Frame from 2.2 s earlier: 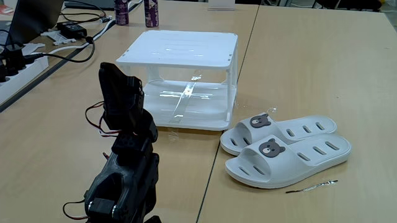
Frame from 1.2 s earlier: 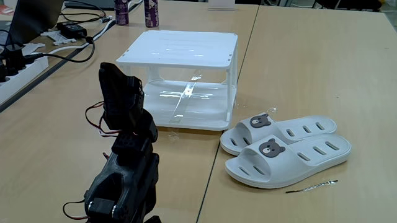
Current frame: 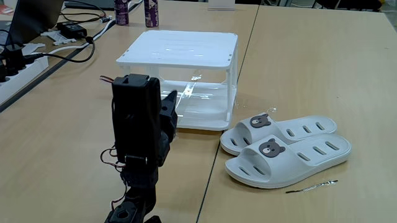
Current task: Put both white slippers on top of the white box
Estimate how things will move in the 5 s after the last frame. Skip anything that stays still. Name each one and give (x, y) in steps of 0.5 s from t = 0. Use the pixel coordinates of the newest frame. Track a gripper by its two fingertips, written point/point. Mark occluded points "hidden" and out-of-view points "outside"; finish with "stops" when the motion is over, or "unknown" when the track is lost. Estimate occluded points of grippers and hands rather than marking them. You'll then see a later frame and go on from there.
white slipper with bear decoration: (277, 134) (277, 134) (277, 134) (277, 134) (277, 134) (277, 134) (277, 134) (278, 133) (284, 128) (299, 111) (311, 80)
gripper: (177, 92)/(177, 92) (180, 127)/(180, 127) (219, 137)/(219, 137) (224, 127)/(222, 136) (219, 120)/(217, 129) (225, 122)/(223, 131) (236, 116)/(234, 125) (261, 111)/(258, 122) (273, 110)/(269, 122) (275, 110)/(275, 111) (305, 56)/(305, 57)

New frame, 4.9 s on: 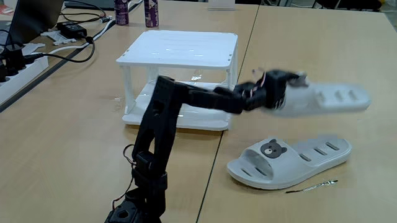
white slipper with bear decoration: (310, 97) (310, 32) (246, 8) (135, 3) (119, 10) (135, 22) (146, 35) (154, 35) (153, 37) stops
gripper: (298, 76)/(298, 77) (289, 1)/(289, 2) outside outside outside (132, 6)/(132, 7) (142, 17)/(142, 18) (153, 21)/(153, 21) (154, 20)/(153, 28) (152, 25)/(150, 37) (148, 20)/(145, 34)

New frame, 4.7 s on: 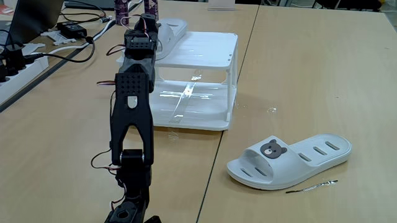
white slipper with bear decoration: (288, 162) (288, 162) (288, 162) (288, 162) (288, 162) (288, 162) (288, 162) (288, 162) (300, 144) (315, 121) (330, 99)
gripper: (150, 22)/(148, 35) (145, 10)/(143, 24) outside (164, 73)/(164, 73) (218, 132)/(218, 132) (244, 150)/(244, 151) (250, 144)/(247, 153) (268, 131)/(265, 144) (291, 133)/(288, 146) (290, 133)/(290, 134) (324, 89)/(323, 90)

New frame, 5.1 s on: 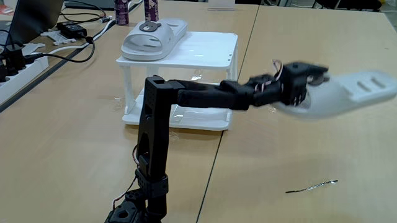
white slipper with bear decoration: (333, 94) (332, 42) (248, 11) (189, 9) (196, 23) (197, 36) (201, 42) stops
gripper: (328, 71)/(328, 71) (330, 14)/(330, 14) outside outside (193, 2)/(193, 2) (197, 15)/(197, 15) (202, 22)/(200, 30) (199, 29)/(197, 39) (191, 15)/(189, 25) outside outside

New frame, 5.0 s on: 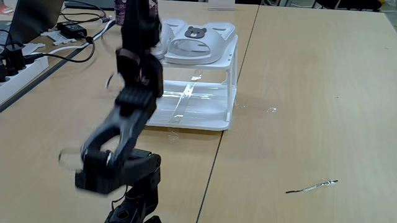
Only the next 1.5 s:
gripper: outside (119, 37)/(119, 37) (108, 52)/(108, 51) (104, 57)/(105, 57)

